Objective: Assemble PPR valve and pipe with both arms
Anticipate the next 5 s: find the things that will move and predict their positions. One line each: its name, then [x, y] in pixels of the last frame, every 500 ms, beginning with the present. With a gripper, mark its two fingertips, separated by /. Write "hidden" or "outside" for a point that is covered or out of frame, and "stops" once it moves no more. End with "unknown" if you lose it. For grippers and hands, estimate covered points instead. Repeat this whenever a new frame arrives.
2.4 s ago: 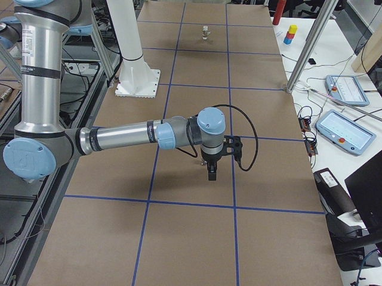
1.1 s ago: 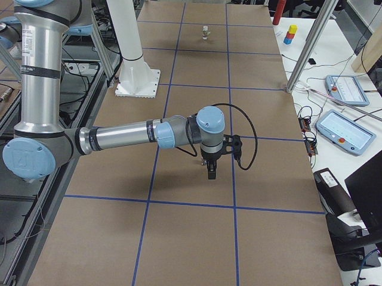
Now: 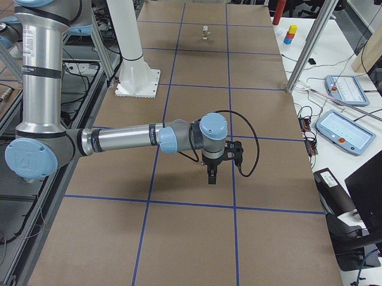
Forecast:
robot's left gripper: outside outside [212, 2]/[210, 5] [213, 14]/[211, 19] [210, 24]/[208, 29] [208, 25]/[206, 31] [206, 26]/[204, 31] stops

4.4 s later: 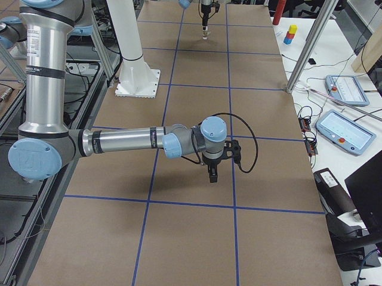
white PPR valve: [205, 33] [206, 33] [207, 32] [207, 32] [212, 47] [218, 61] [227, 73] [226, 79] stops
robot's left gripper: [205, 27]/[203, 31] [205, 28]/[204, 31] [204, 29]/[204, 31] [206, 28]/[206, 29] [212, 37]/[212, 39] [217, 55]/[217, 58] [226, 67]/[227, 70] [226, 73]/[227, 76] [226, 75]/[226, 78] stops
robot's right gripper: [210, 160]/[212, 179] [210, 161]/[212, 180] [210, 162]/[212, 181] [210, 162]/[212, 181] [210, 162]/[213, 181] [213, 161]/[216, 180] [221, 160]/[225, 177] [231, 150]/[234, 168] stops

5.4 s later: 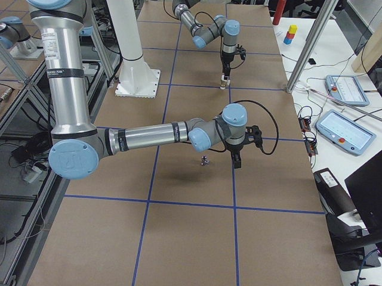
small metal pipe fitting: [205, 161] [205, 161] [205, 161] [205, 161] [205, 161] [205, 161] [205, 161] [208, 155] [216, 141] [223, 128] [228, 110]
robot's left gripper: [224, 74]/[225, 80] [223, 68]/[225, 74] [219, 52]/[219, 57] [219, 48]/[219, 53] [219, 47]/[219, 52] [219, 47]/[219, 53] [219, 47]/[219, 53] [219, 47]/[219, 53] [219, 47]/[219, 52] [219, 44]/[219, 49] [219, 38]/[218, 43]
robot's right gripper: [232, 148]/[236, 166] [229, 141]/[232, 158] [209, 143]/[210, 159] [203, 149]/[204, 163] [207, 150]/[208, 164] [206, 153]/[207, 166] [205, 153]/[206, 166] [204, 158]/[204, 163] [203, 155]/[204, 159] [217, 132]/[217, 136] [232, 102]/[232, 105]

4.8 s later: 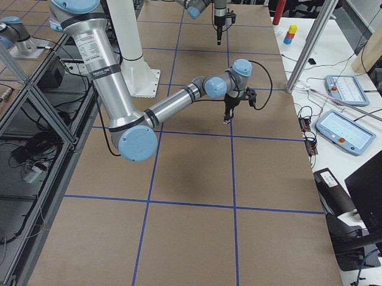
small metal pipe fitting: [227, 121] [229, 98] [232, 75] [228, 71] stops
robot's right gripper: [226, 116]/[226, 120] [236, 85]/[235, 89] [233, 68]/[233, 71] [227, 67]/[227, 70] [225, 68]/[225, 71] stops

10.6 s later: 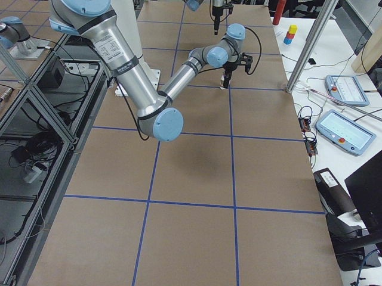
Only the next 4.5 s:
robot's left gripper: [216, 30]/[215, 36] [215, 20]/[213, 25] [217, 6]/[214, 11] [217, 4]/[214, 8] [217, 3]/[213, 7] stops
robot's right gripper: [228, 76]/[226, 88] [225, 121]/[227, 135] [222, 159]/[227, 177] [223, 162]/[228, 181] [222, 164]/[226, 183] [222, 163]/[227, 182] [223, 162]/[228, 182] stops

